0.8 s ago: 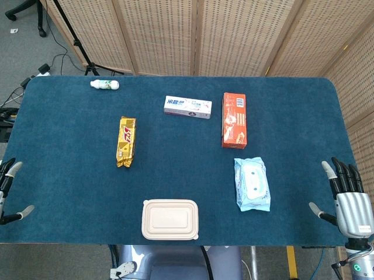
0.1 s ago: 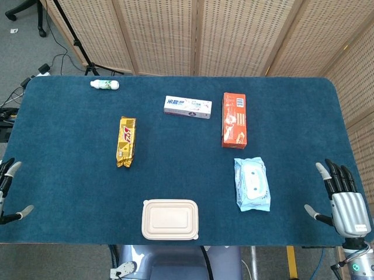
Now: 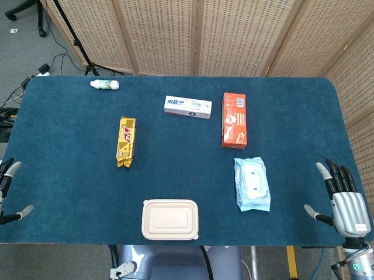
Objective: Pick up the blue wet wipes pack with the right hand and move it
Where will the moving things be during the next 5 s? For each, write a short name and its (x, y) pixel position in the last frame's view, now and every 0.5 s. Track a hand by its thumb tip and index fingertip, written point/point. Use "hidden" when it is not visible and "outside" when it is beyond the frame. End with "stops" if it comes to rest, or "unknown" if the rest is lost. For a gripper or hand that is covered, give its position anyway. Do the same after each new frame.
blue wet wipes pack: (252, 184) (252, 184) (252, 184) (252, 184) (249, 184) (236, 182) (220, 176) (204, 169) (195, 164) stops
right robot hand: (305, 205)/(317, 163) (305, 202)/(294, 174) (300, 206)/(283, 192) (293, 211)/(279, 207) (279, 203)/(271, 201) (256, 198)/(251, 199) (236, 192)/(231, 193) (218, 185)/(213, 186) (206, 177)/(201, 176) (203, 178)/(189, 163) (205, 184)/(181, 153)

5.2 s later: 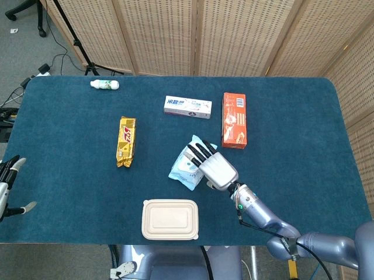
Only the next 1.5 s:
blue wet wipes pack: (192, 162) (191, 159) (188, 143) (185, 139)
right robot hand: (207, 183)/(184, 153) (198, 177)/(177, 149) (198, 155)/(181, 124) (198, 150)/(181, 117)

